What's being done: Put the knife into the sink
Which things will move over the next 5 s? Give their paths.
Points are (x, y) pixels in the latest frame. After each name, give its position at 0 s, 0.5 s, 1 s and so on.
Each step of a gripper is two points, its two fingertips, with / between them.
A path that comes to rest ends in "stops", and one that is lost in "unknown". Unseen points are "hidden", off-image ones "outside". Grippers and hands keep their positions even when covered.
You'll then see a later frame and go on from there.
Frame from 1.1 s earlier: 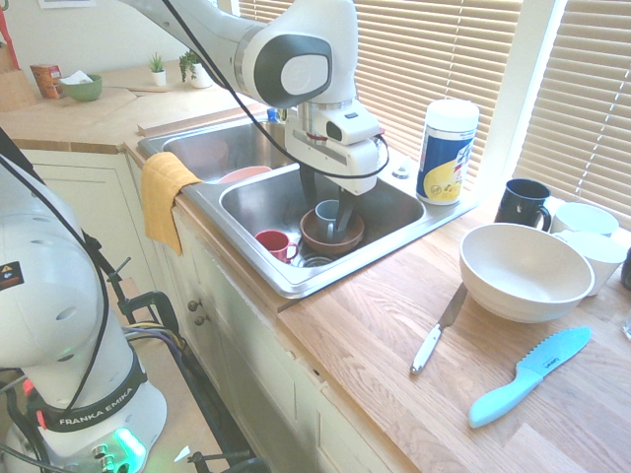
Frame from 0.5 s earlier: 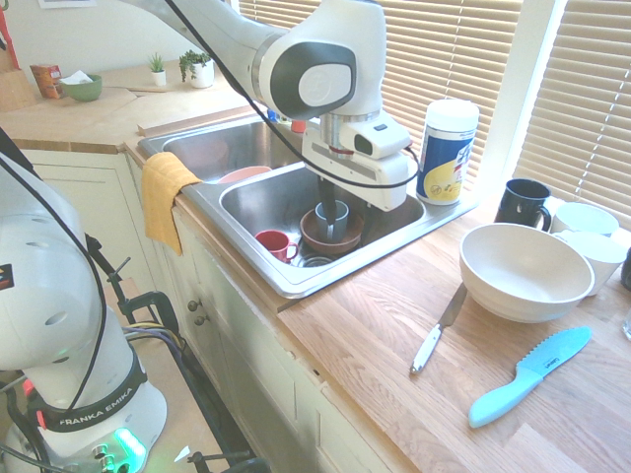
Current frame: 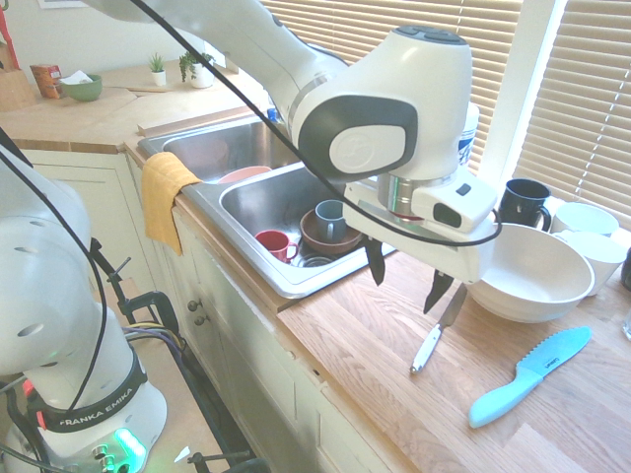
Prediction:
white-handled knife: (440, 327) (440, 327) (440, 327) (439, 327) (437, 325) (419, 292) (394, 249) (376, 232) (359, 225) (353, 229) (352, 240)
gripper: (430, 313)/(385, 286) (437, 353)/(392, 321) (446, 362)/(401, 330) (442, 354)/(412, 333) (433, 346)/(422, 339) (423, 329)/(420, 327) (391, 268)/(388, 267) (348, 223)/(347, 222) (344, 229)/(343, 227) (345, 241)/(344, 240) (348, 259)/(347, 258)

